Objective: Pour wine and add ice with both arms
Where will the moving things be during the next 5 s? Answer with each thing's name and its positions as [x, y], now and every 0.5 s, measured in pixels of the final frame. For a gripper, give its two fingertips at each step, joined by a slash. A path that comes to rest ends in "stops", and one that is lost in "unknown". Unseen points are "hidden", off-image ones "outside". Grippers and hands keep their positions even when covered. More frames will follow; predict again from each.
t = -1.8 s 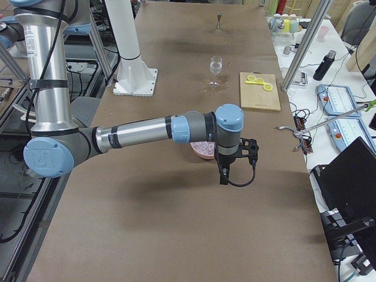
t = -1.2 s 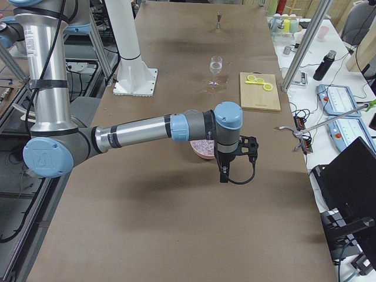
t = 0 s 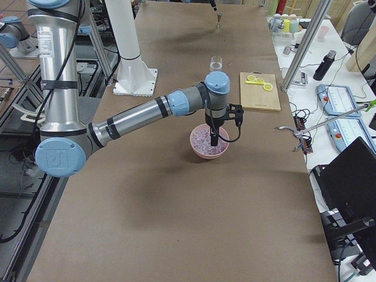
steel jigger: [219, 21] [219, 21] [219, 21] [219, 21] [219, 21] [219, 21] [219, 20] [220, 16] [222, 12] [227, 7] [230, 7]
robot's left gripper: [213, 7]/[214, 11] [214, 12]/[215, 16] [215, 15]/[215, 21] [217, 18]/[217, 23] [218, 21]/[219, 25] [219, 21]/[219, 25] [219, 22]/[219, 24] [219, 21]/[219, 23] [222, 15]/[222, 16] [228, 8]/[228, 10] [238, 5]/[238, 8]
robot's right gripper: [214, 129]/[213, 145] [210, 126]/[210, 142] [209, 127]/[209, 142] [213, 128]/[213, 142] [216, 129]/[213, 142] [214, 133]/[209, 146] [210, 131]/[205, 145] [207, 131]/[202, 145] [202, 131]/[197, 145] [200, 132]/[195, 144] [200, 135]/[197, 143]

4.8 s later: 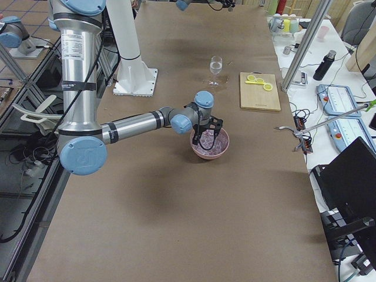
steel jigger: [231, 4] [228, 14] [225, 25] [222, 33] [220, 39] [218, 44] [218, 45] [219, 44] [219, 43] [224, 33] [231, 20]
clear ice cube: [194, 143] [194, 141] [194, 140] [199, 134] [204, 127] [209, 121] [212, 118] [212, 116] [213, 113] [213, 105] [214, 93]
clear ice cube: [199, 144] [200, 143] [200, 141] [205, 135] [211, 128] [216, 121] [219, 118] [220, 115] [220, 113] [221, 104] [222, 93]
robot's left gripper: [235, 4]/[235, 6] [237, 13]/[237, 16] [226, 28]/[226, 31] [222, 35]/[221, 38] [221, 41]/[220, 45] [219, 44]/[219, 48] [219, 44]/[218, 47] [219, 43]/[218, 46] [219, 41]/[219, 44] [217, 35]/[217, 39] [227, 25]/[226, 28]
robot's right gripper: [200, 135]/[197, 143] [199, 136]/[197, 142] [199, 138]/[197, 142] [202, 135]/[200, 138] [209, 127]/[207, 130] [213, 120]/[213, 124] [216, 117]/[216, 120] [218, 114]/[218, 118] [217, 112]/[217, 116] [217, 106]/[217, 110] [218, 93]/[218, 96]

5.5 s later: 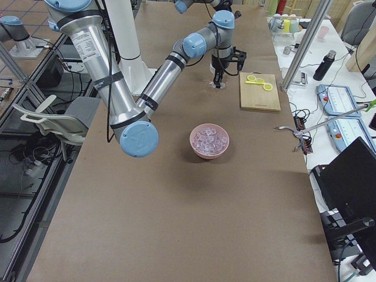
clear ice cube: [214, 85] [219, 72] [222, 62] [222, 57] [222, 53] [219, 52] [215, 51] [214, 54] [213, 56] stops
clear ice cube: [222, 85] [226, 72] [228, 63] [228, 58] [228, 54] [225, 53] [221, 52] [219, 55] [218, 58] stops
robot's left gripper: [234, 20]/[234, 22] [235, 19]/[235, 21] [234, 21]/[234, 22] [231, 19]/[230, 20] [228, 15]/[228, 16] [225, 14]/[225, 16] [222, 21]/[221, 22] [219, 24]/[219, 25] [218, 23]/[218, 25] [215, 21]/[213, 25] [206, 14]/[203, 20]
robot's right gripper: [221, 80]/[219, 84] [224, 69]/[223, 72] [226, 61]/[224, 64] [225, 54]/[223, 57] [226, 51]/[224, 54] [225, 50]/[223, 53] [220, 51]/[218, 53] [217, 53]/[215, 56] [217, 56]/[215, 58] stops

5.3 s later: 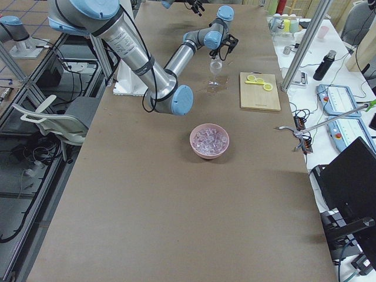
clear ice cube: [211, 58] [211, 58] [211, 58] [211, 58] [210, 58] [196, 75] [187, 86] hidden hidden hidden [187, 86]
clear ice cube: [216, 59] [216, 59] [216, 59] [216, 61] [216, 63] [216, 66] [216, 68] hidden hidden hidden [216, 68]
robot's left gripper: [202, 11]/[199, 16] outside/[203, 1] outside outside outside outside outside outside outside stops
robot's right gripper: [215, 56]/[213, 59] [214, 56]/[213, 59] [214, 57]/[213, 59] [214, 57]/[213, 60] [214, 57]/[213, 60] [215, 56]/[212, 61] [218, 55]/[214, 60] [229, 60]/[224, 71] [242, 78]/[240, 92] [248, 104]/[248, 120] [237, 124]/[237, 141]

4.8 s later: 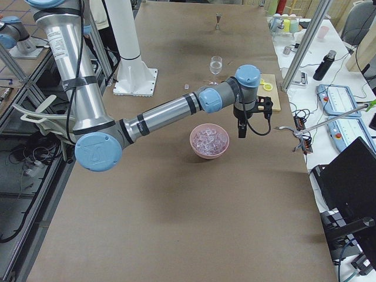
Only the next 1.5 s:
robot's right gripper: [241, 119]/[242, 136] [227, 133]/[227, 151] [218, 145]/[217, 163] [209, 164]/[208, 183]

